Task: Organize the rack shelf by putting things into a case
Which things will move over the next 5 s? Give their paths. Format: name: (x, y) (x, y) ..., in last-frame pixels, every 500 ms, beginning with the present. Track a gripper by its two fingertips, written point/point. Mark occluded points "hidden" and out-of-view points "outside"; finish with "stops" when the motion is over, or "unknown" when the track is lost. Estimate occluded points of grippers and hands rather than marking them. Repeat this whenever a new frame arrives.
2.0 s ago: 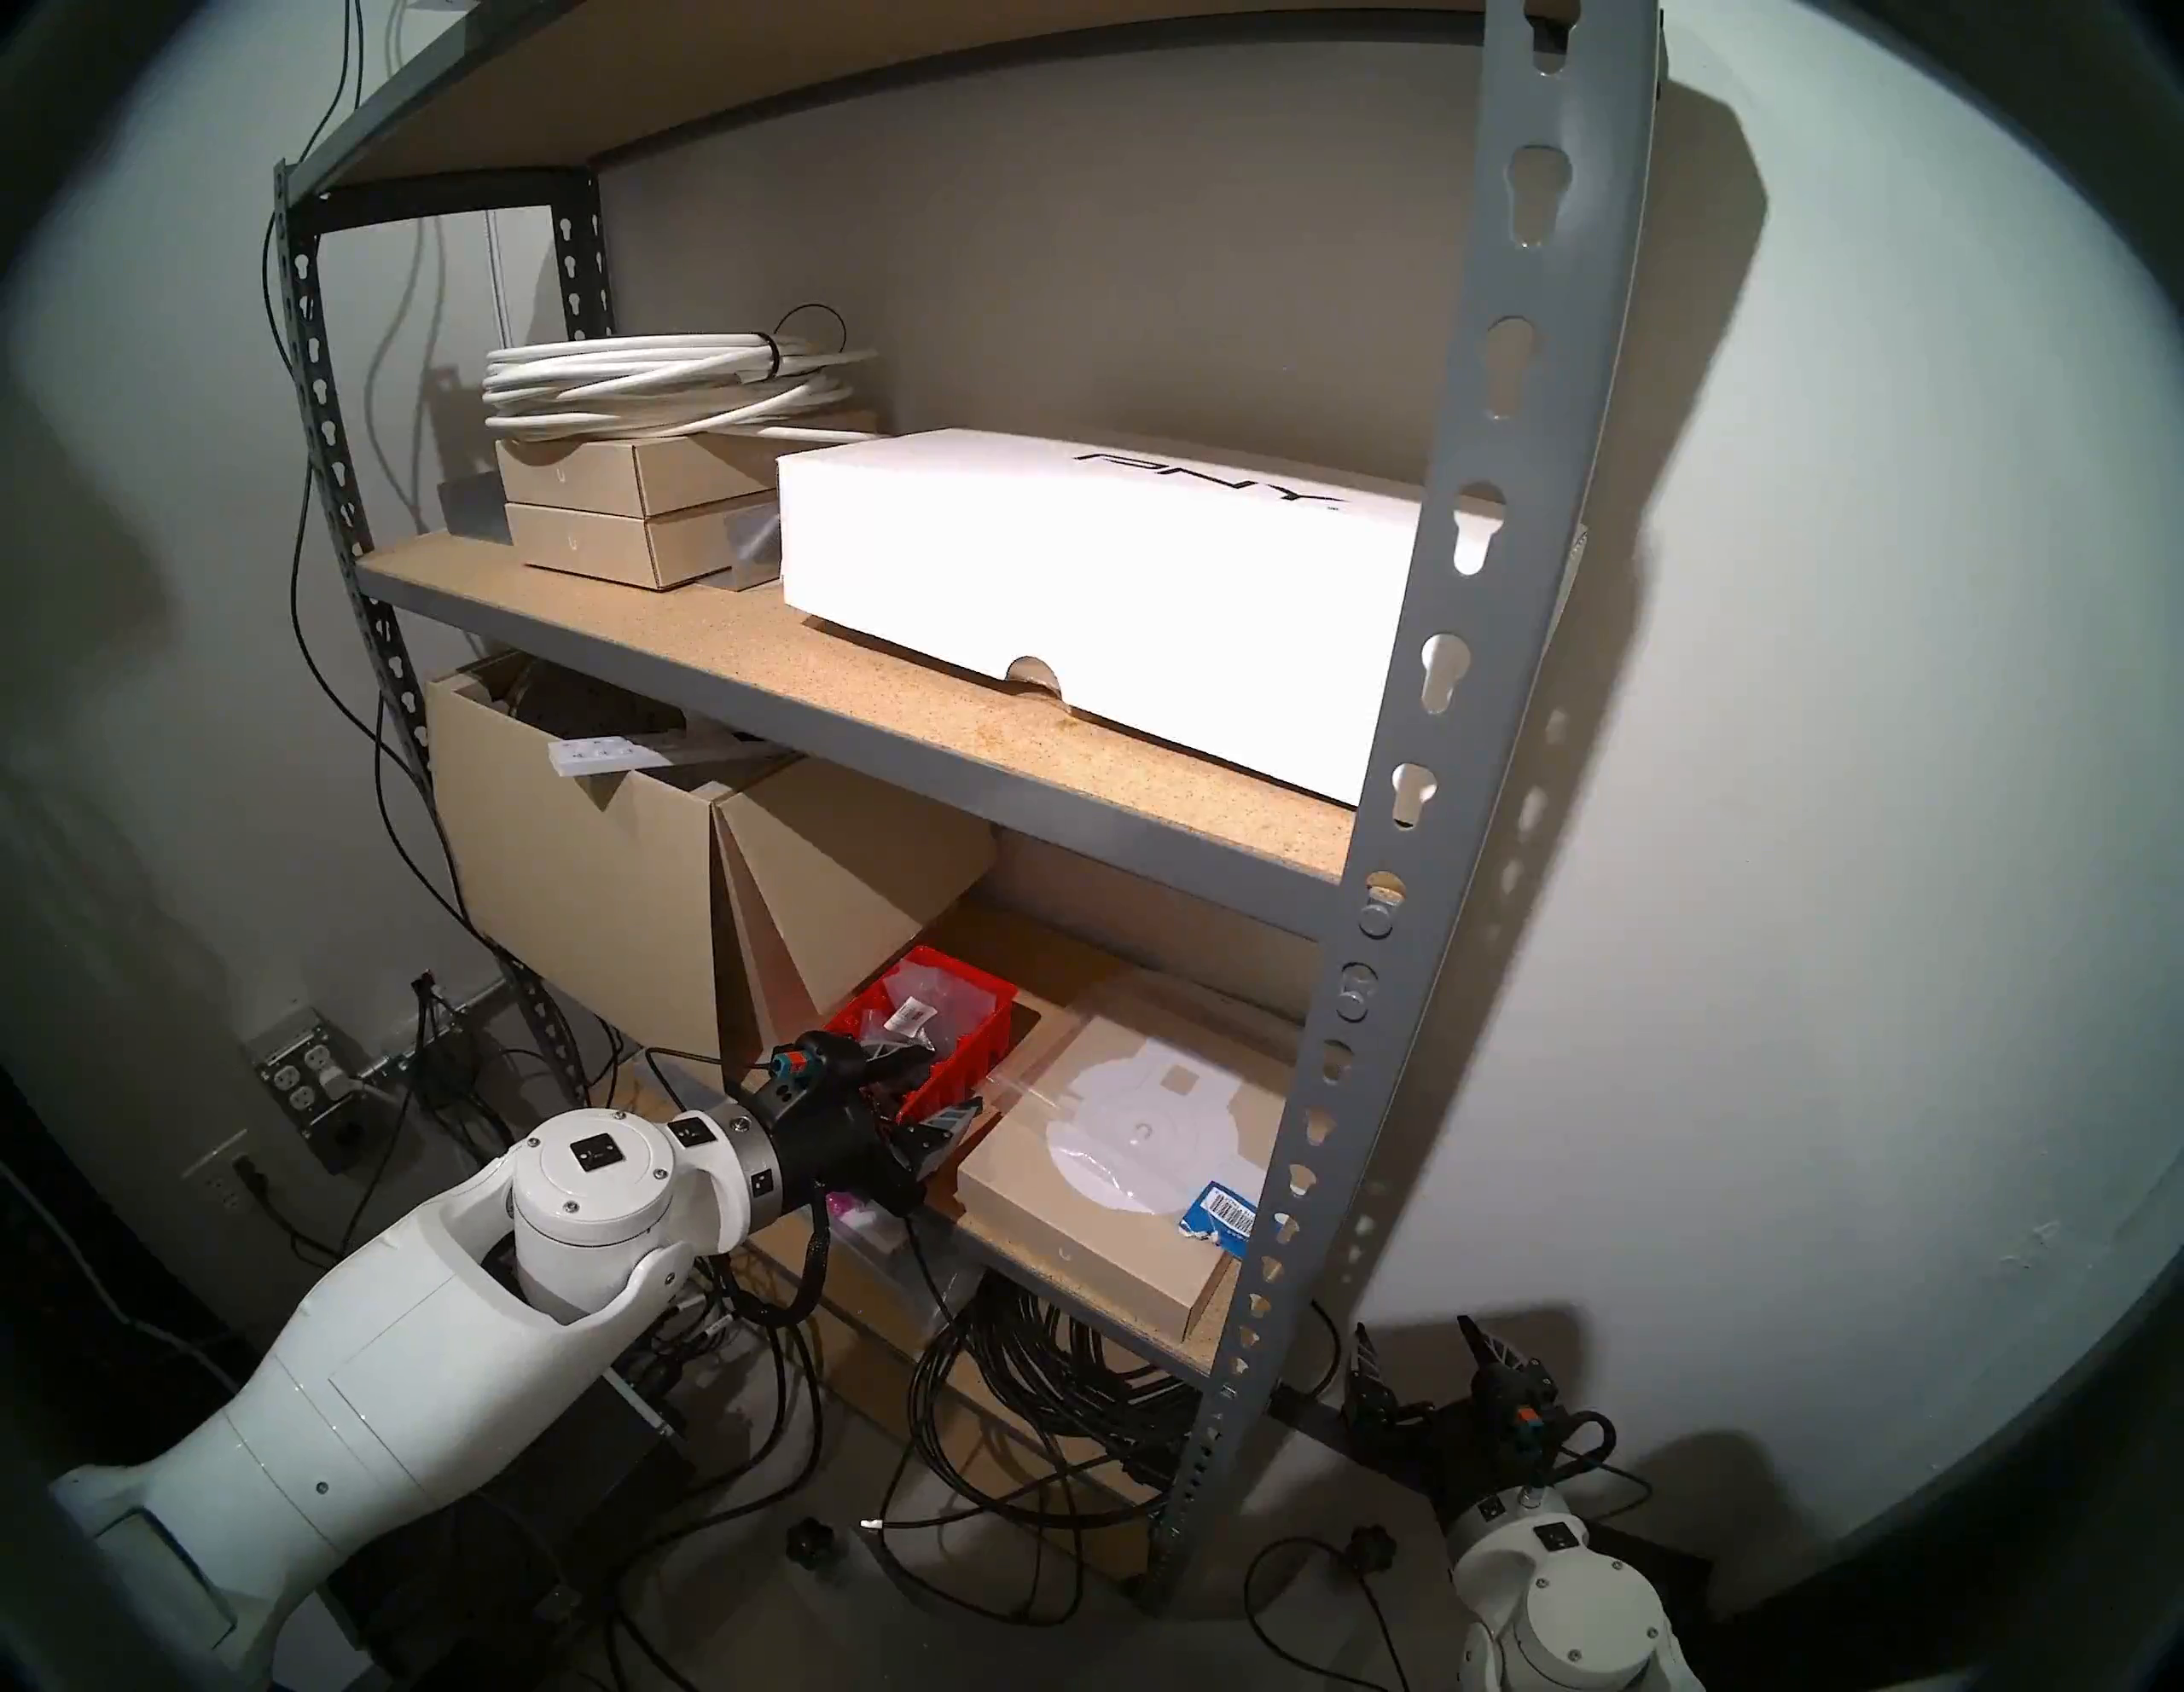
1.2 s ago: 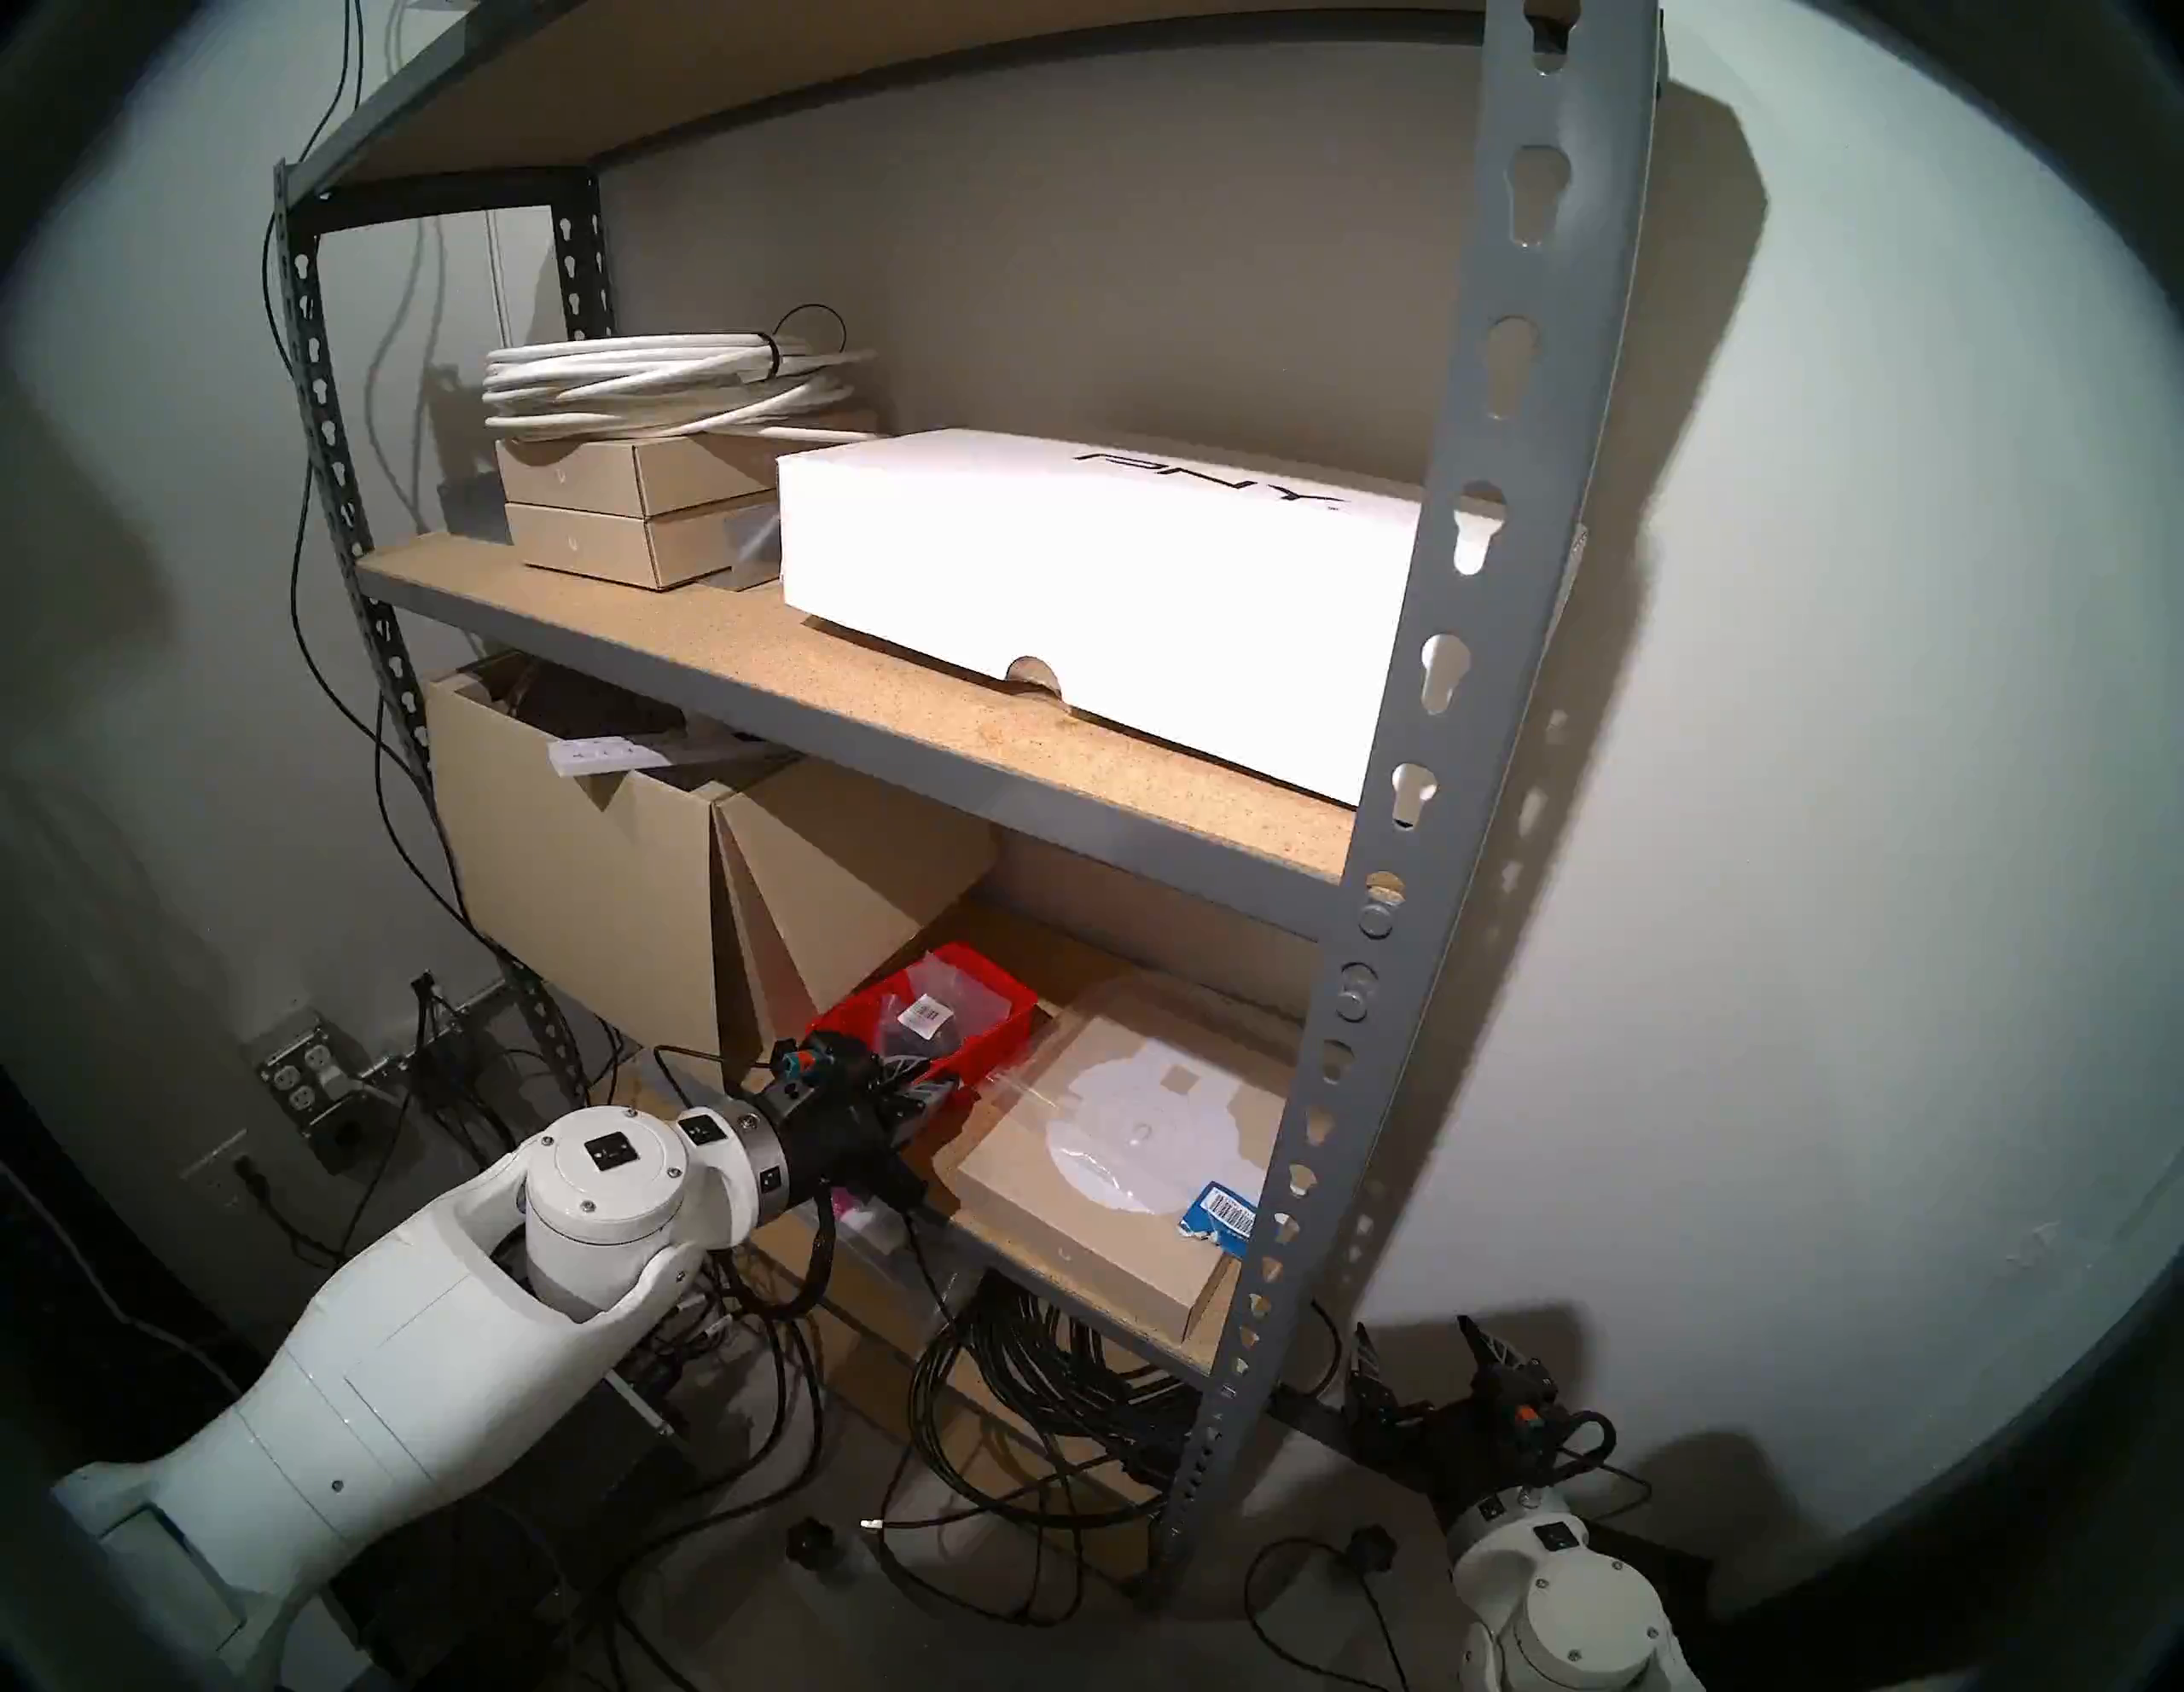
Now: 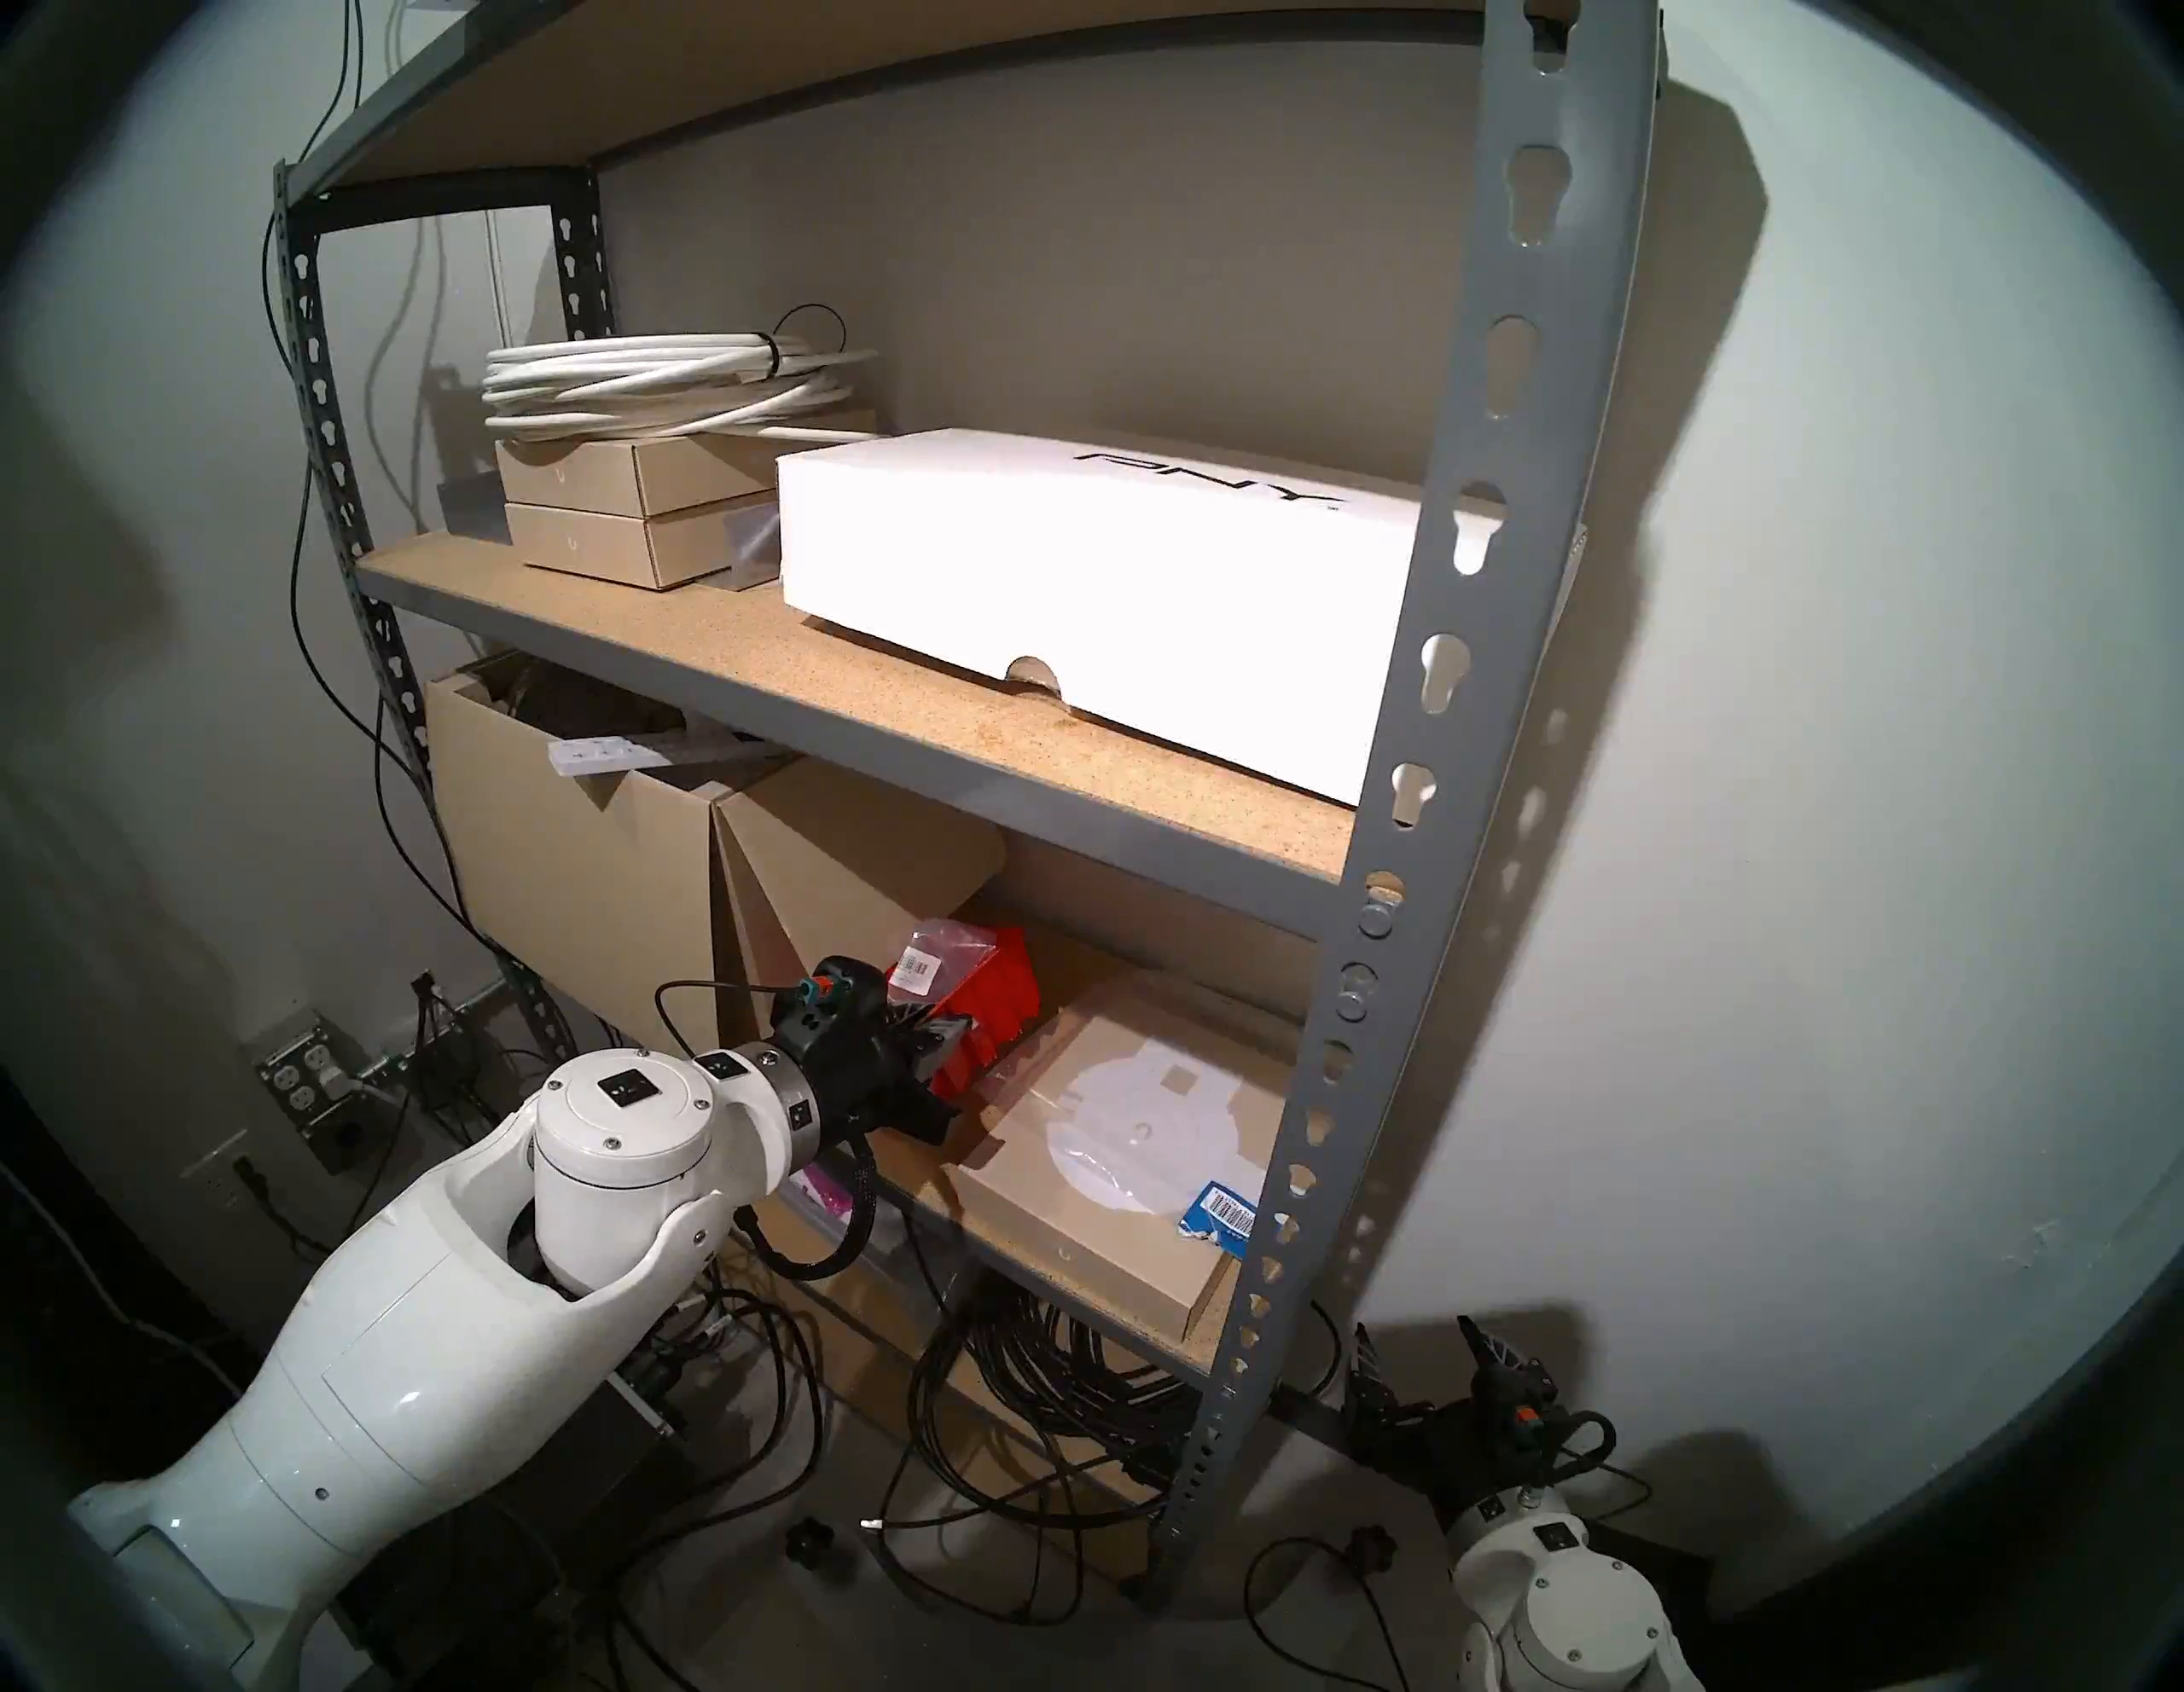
robot's left gripper: (951, 1004)/(965, 1013) (949, 1014)/(964, 1024) (958, 1034)/(971, 1046) (964, 1021)/(976, 1035) (973, 1015)/(985, 1030) (948, 1031)/(959, 1045) (946, 1054)/(957, 1067) (935, 1033)/(955, 1054) (915, 1016)/(962, 1061) (914, 1014)/(974, 1066) (930, 1042)/(985, 1095)

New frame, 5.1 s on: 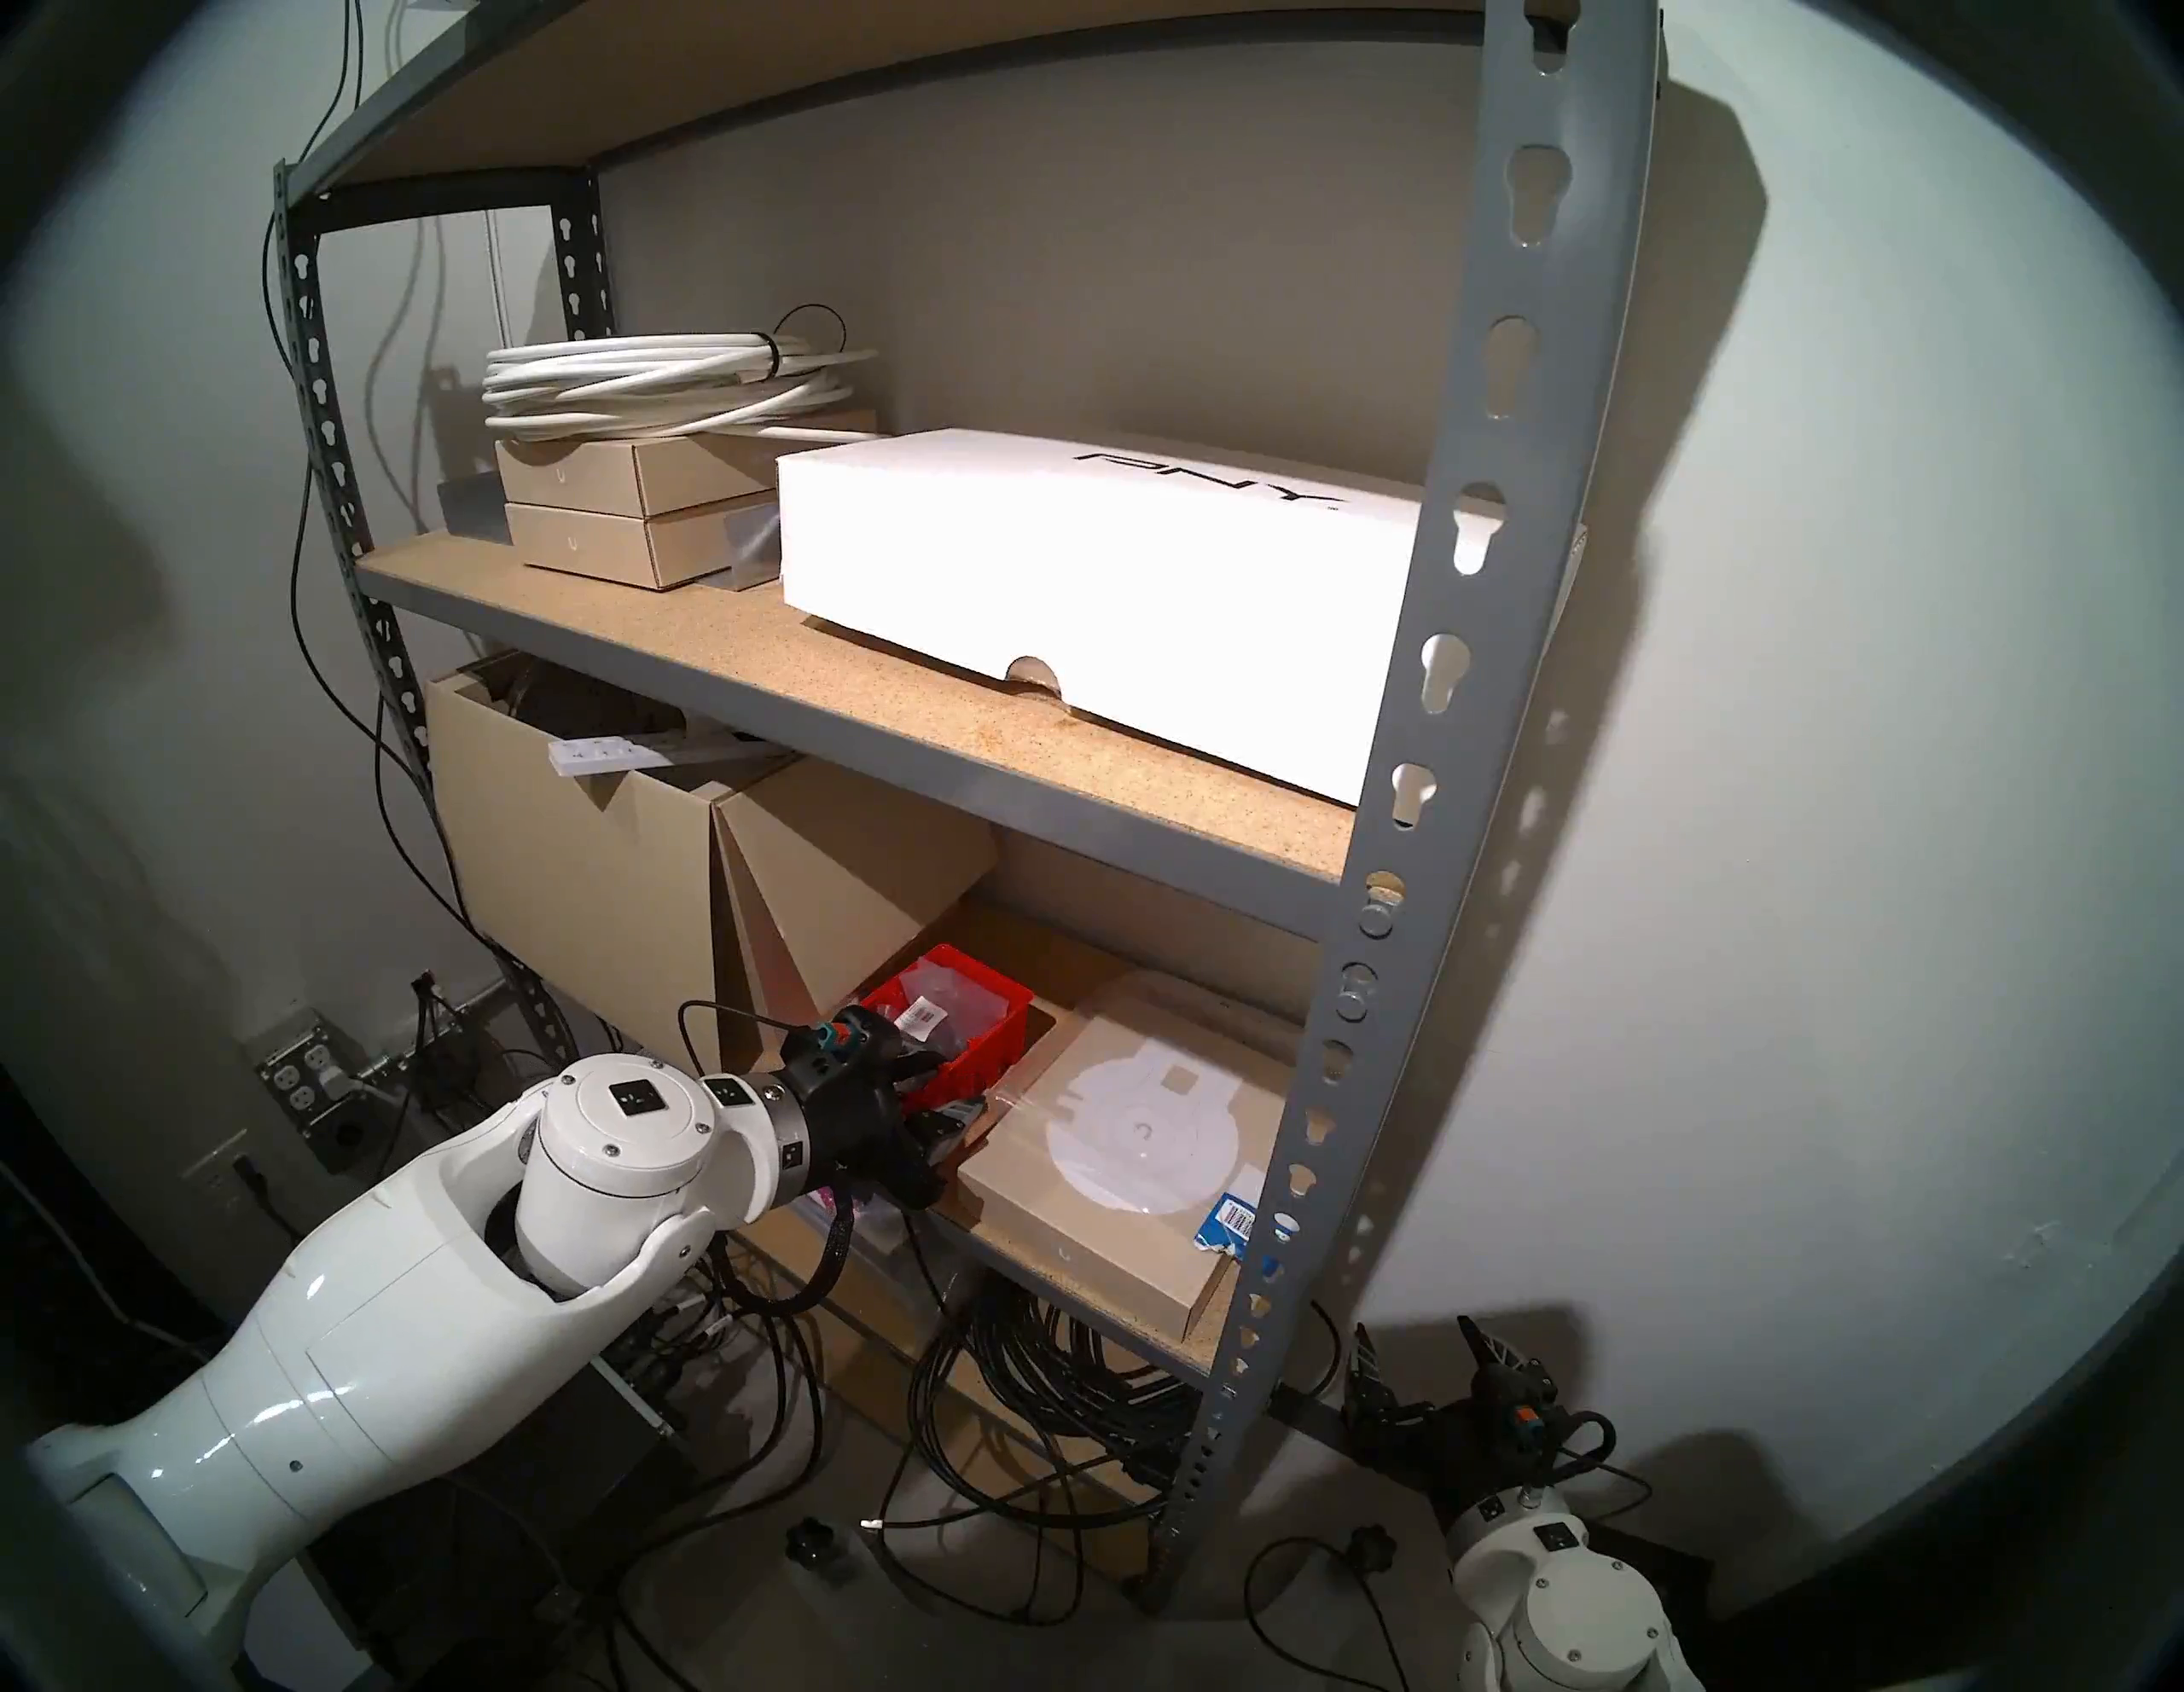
robot's left gripper: (941, 1058)/(986, 1102) (930, 1062)/(974, 1102) (936, 1067)/(965, 1092) (944, 1078)/(957, 1088) (939, 1049)/(951, 1058) (957, 1012)/(969, 1021) (955, 1016)/(966, 1027) (954, 1028)/(965, 1039) (942, 1065)/(953, 1076) (948, 1056)/(958, 1066) (933, 999)/(998, 1053)

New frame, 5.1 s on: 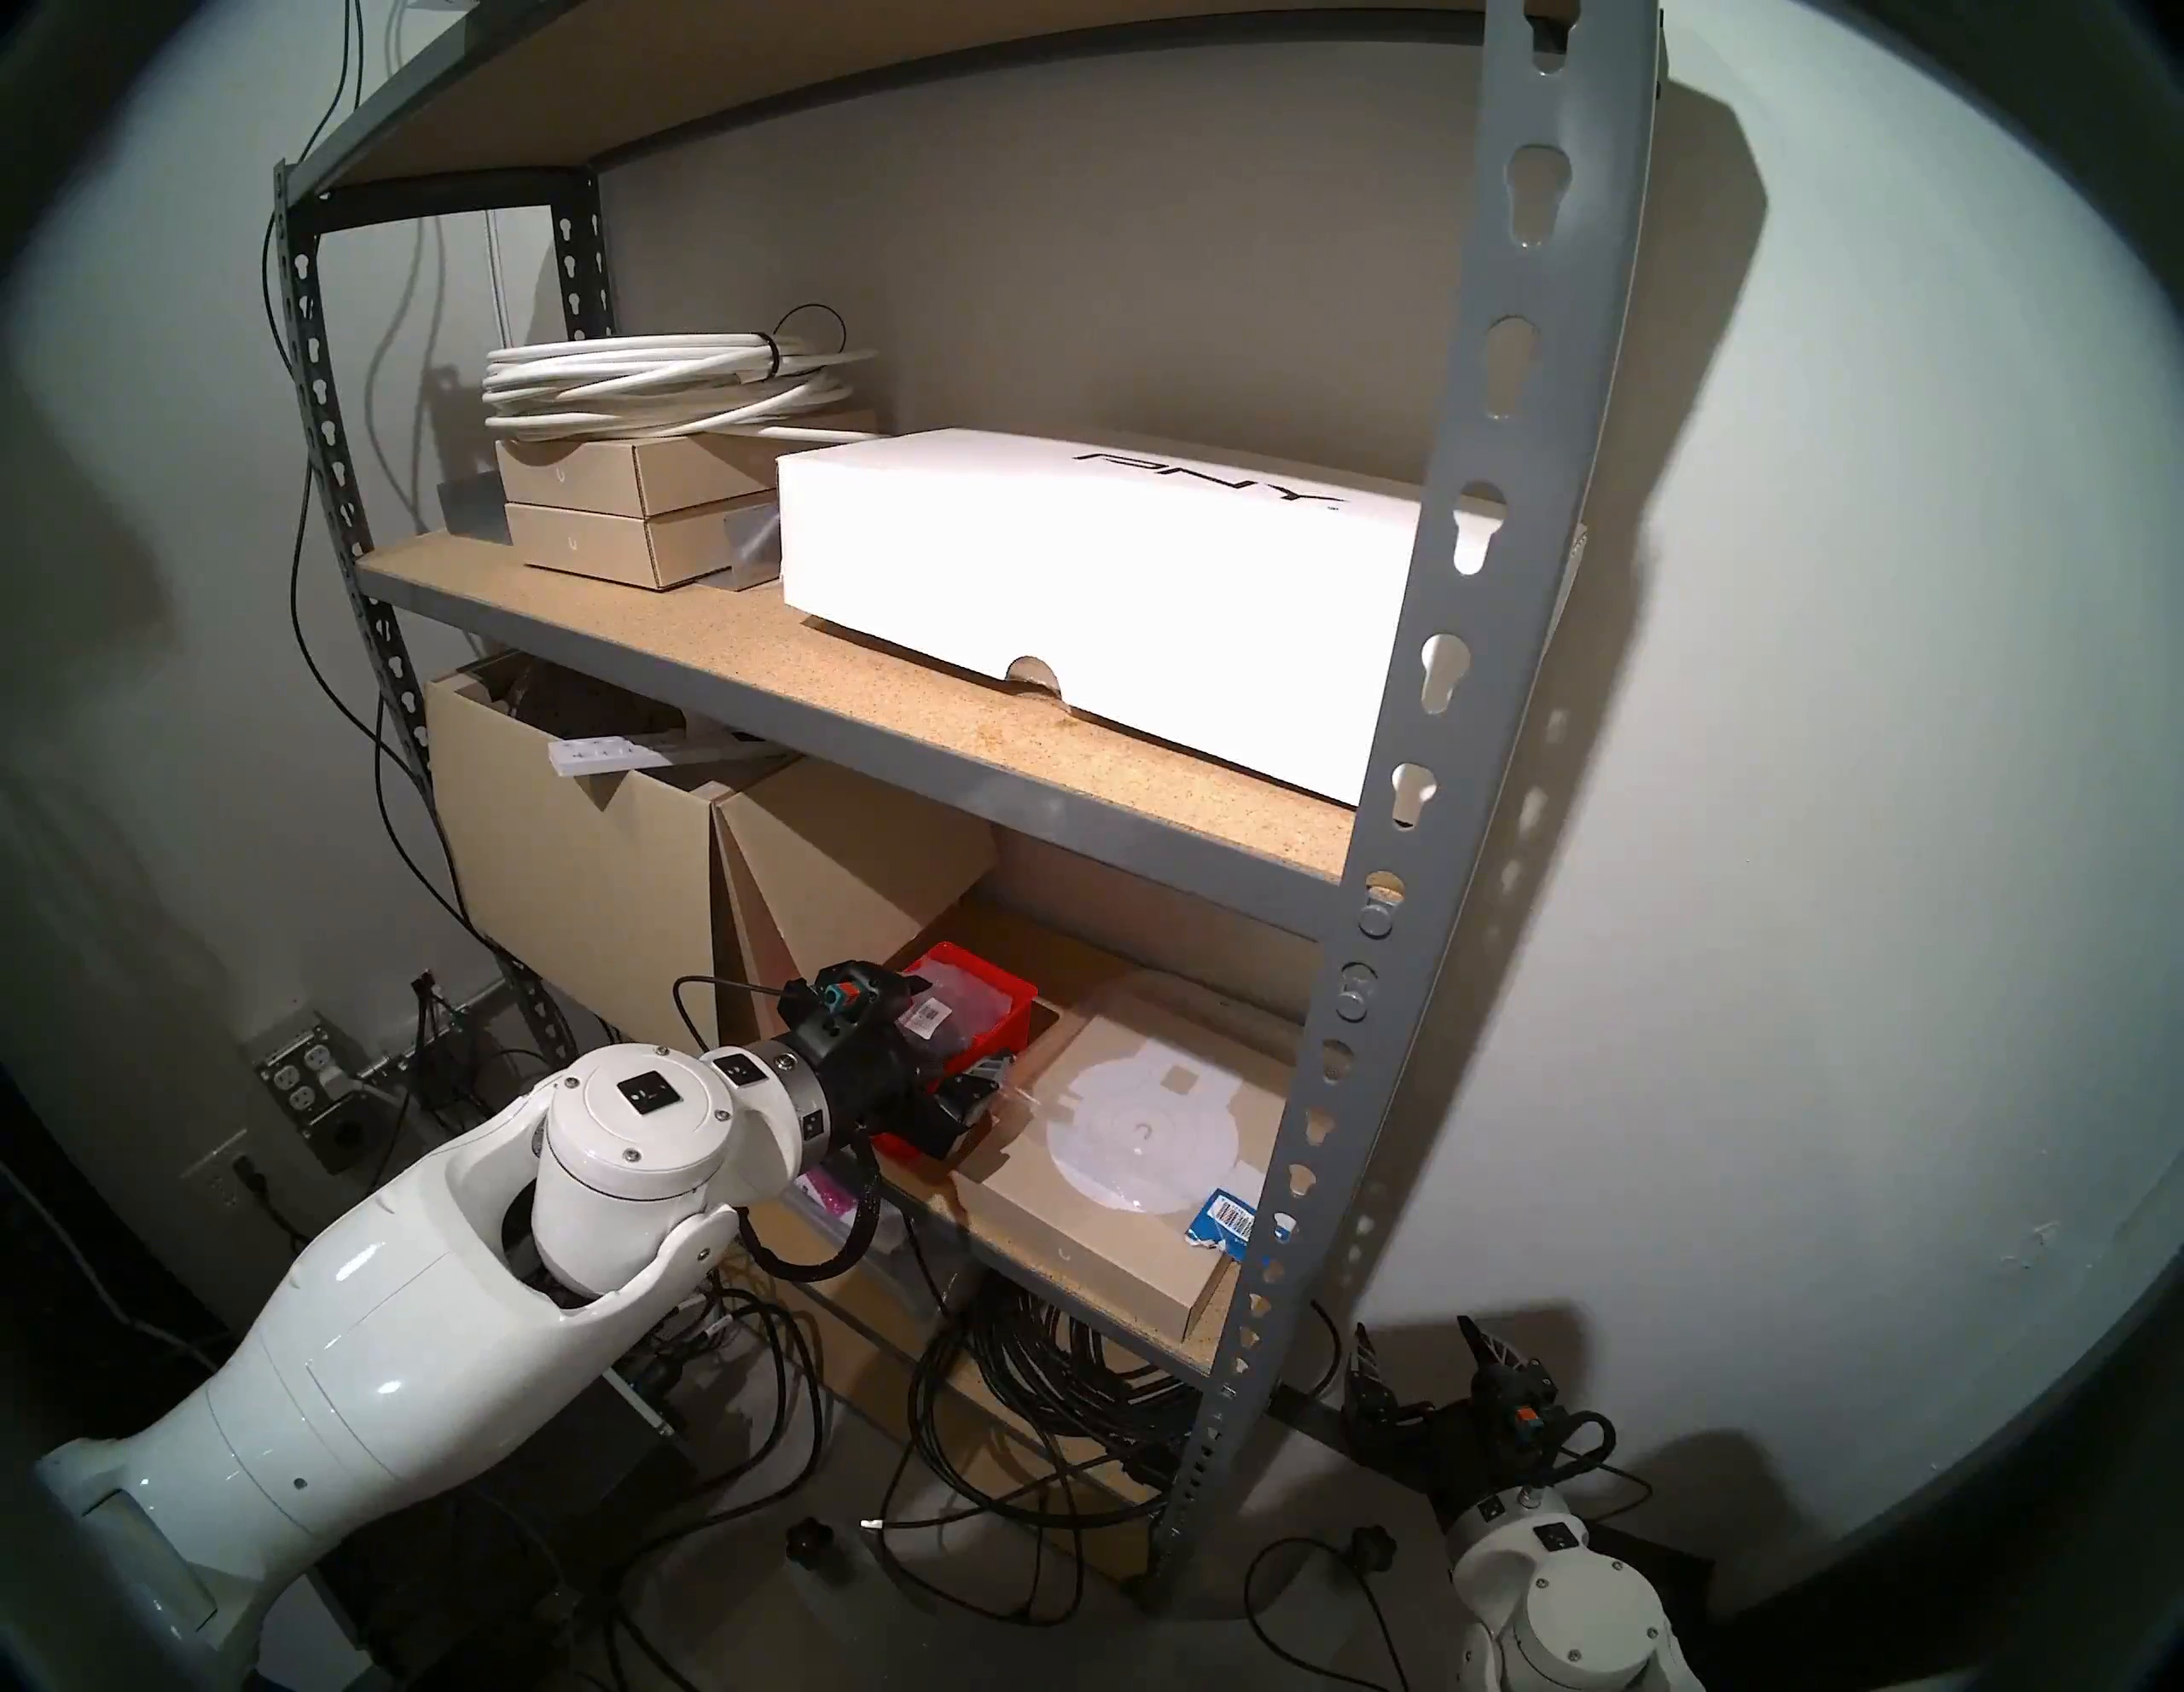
robot's left gripper: (933, 986)/(999, 1041) (885, 954)/(966, 1012) (852, 988)/(930, 1046) (859, 1038)/(929, 1093) (884, 1080)/(936, 1129) (893, 1093)/(944, 1142) (900, 1077)/(954, 1130) (910, 1076)/(961, 1127) (915, 1058)/(956, 1100) (924, 1057)/(965, 1101) (934, 1056)/(969, 1096)

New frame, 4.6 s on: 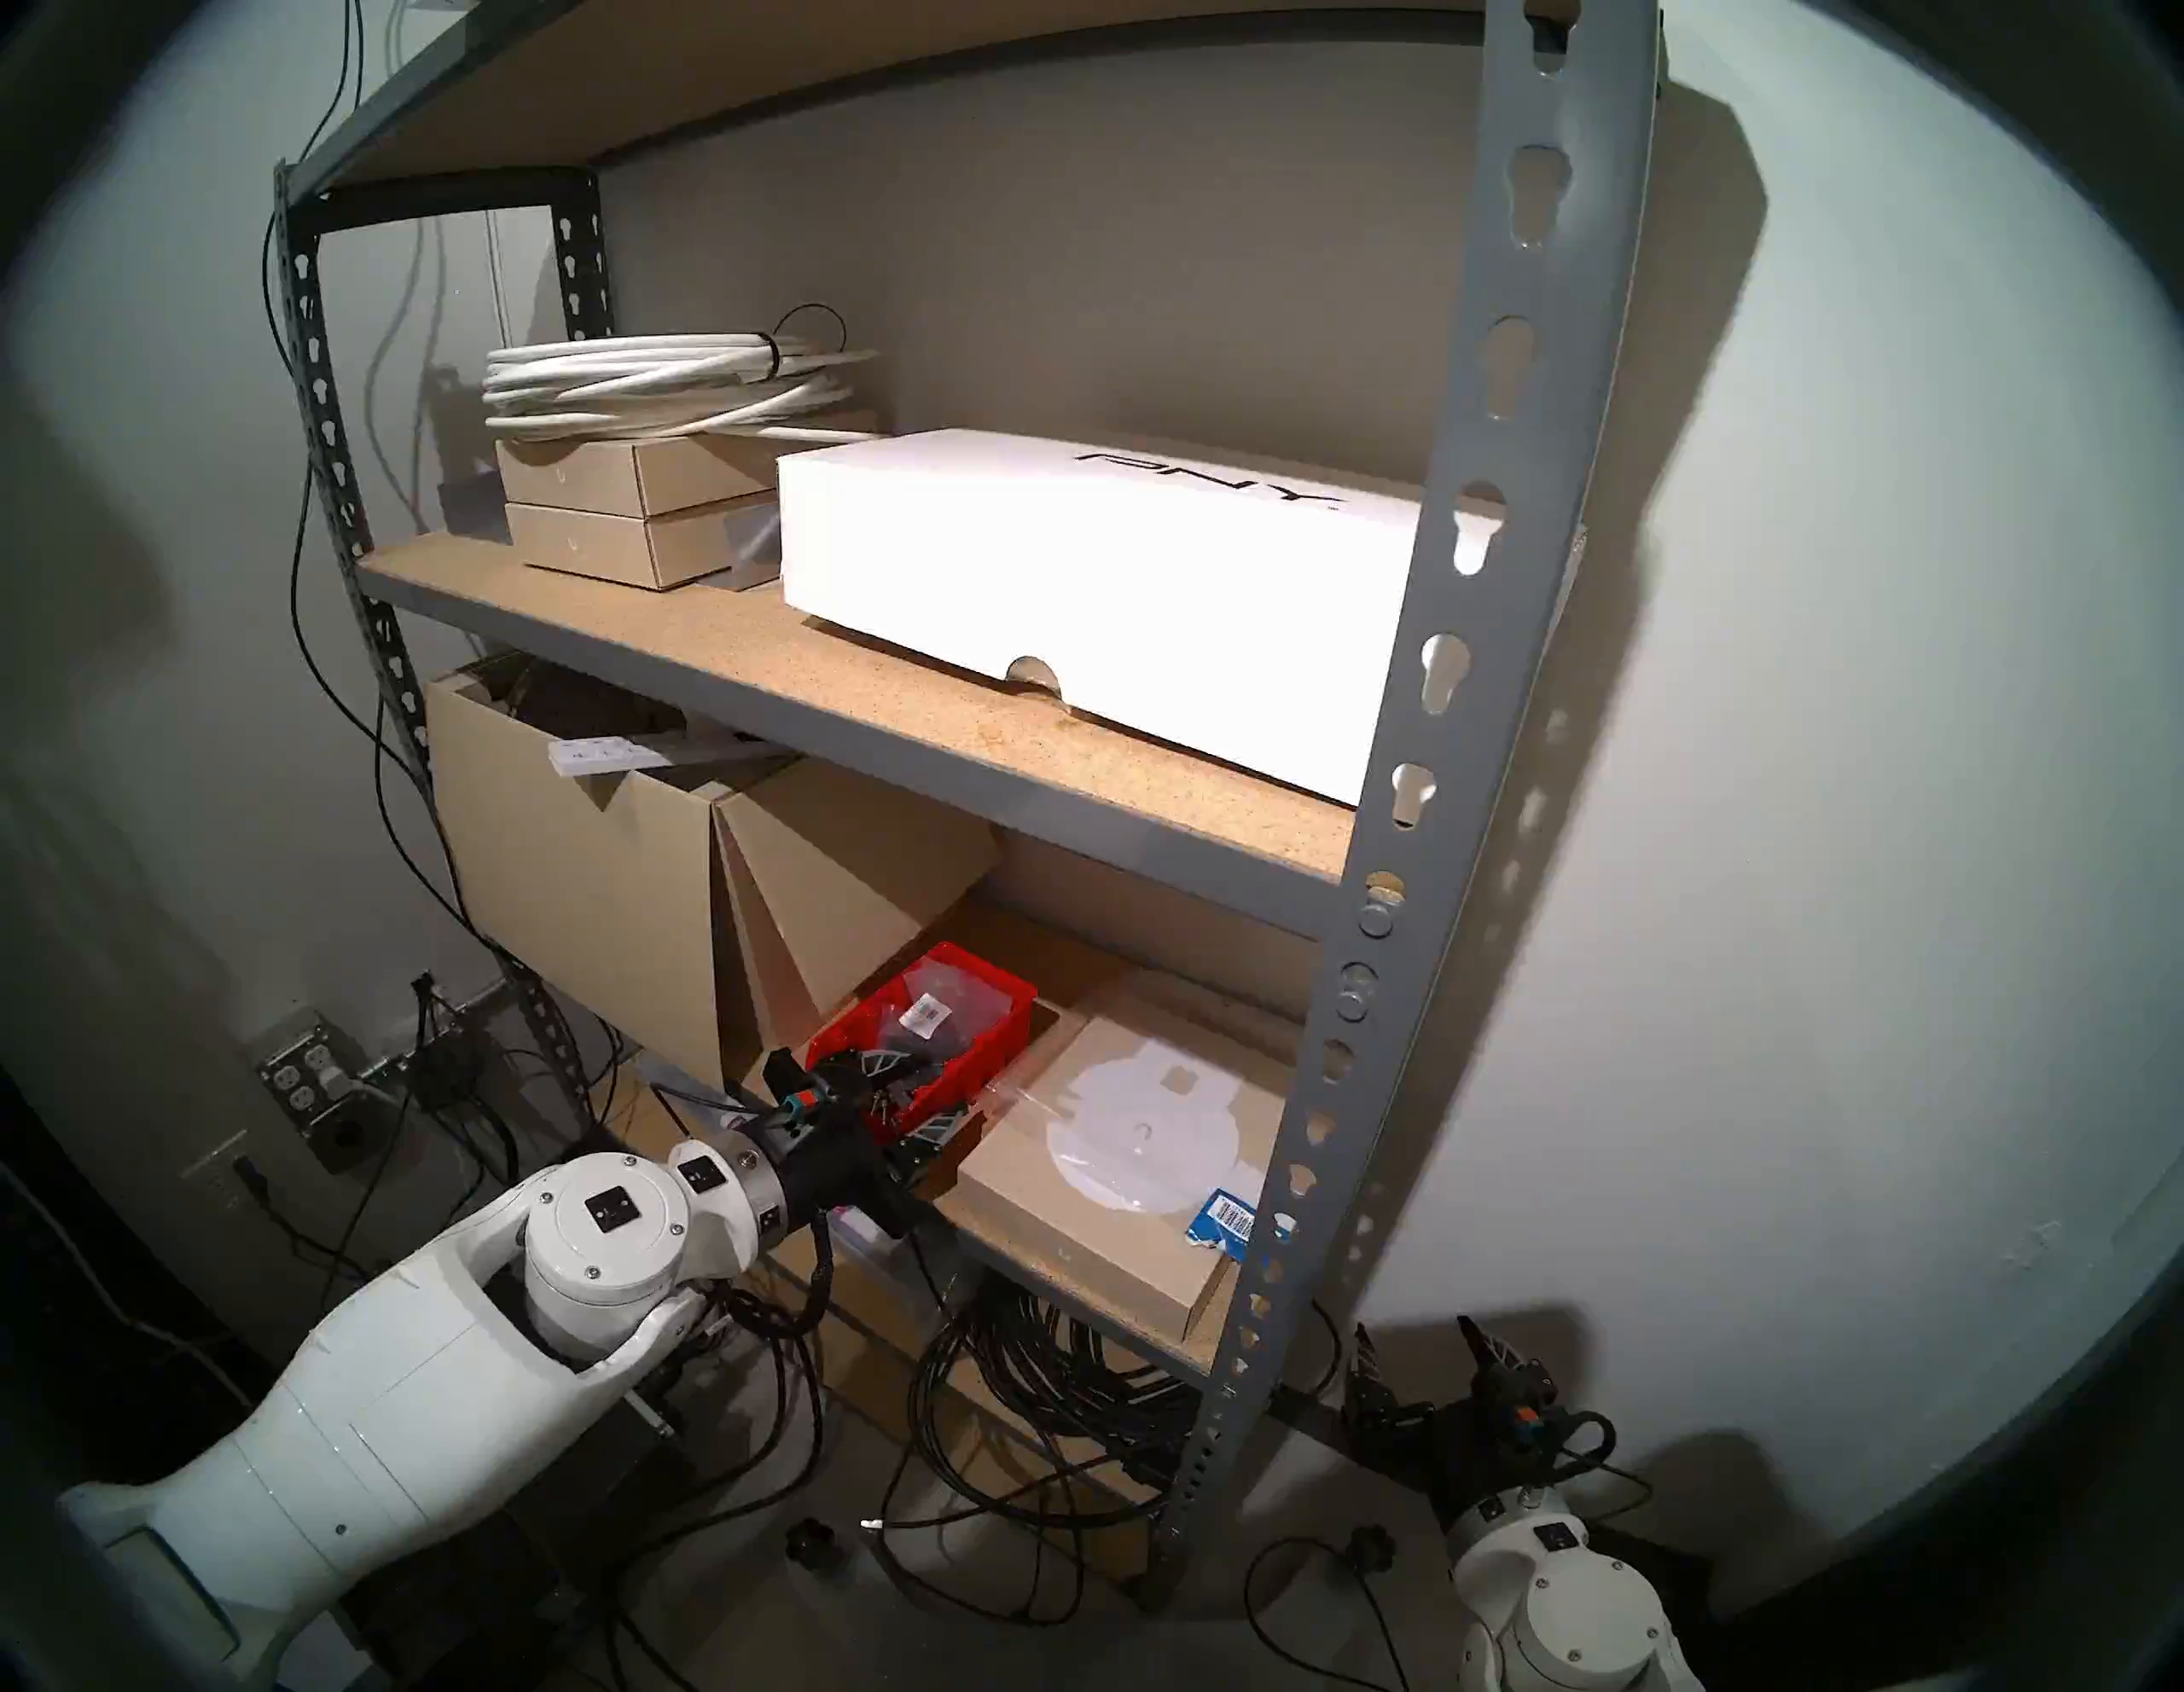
red plastic parts bin: (921, 1047) (932, 1037) (927, 1023) (922, 1009) (932, 965) (973, 952) (1026, 982) (1075, 1008) (1101, 1027) (1116, 1051) (1130, 1076)
robot's left gripper: (925, 1056)/(965, 1100) (945, 1067)/(962, 1085) (943, 1072)/(955, 1083) (949, 1044)/(961, 1054) (961, 999)/(974, 1010) (1006, 993)/(1019, 1004) (1065, 1021)/(1080, 1032) (1122, 1059)/(1136, 1070) (1139, 1070)/(1154, 1081) (1170, 1106)/(1186, 1117) (1169, 1122)/(1185, 1133)

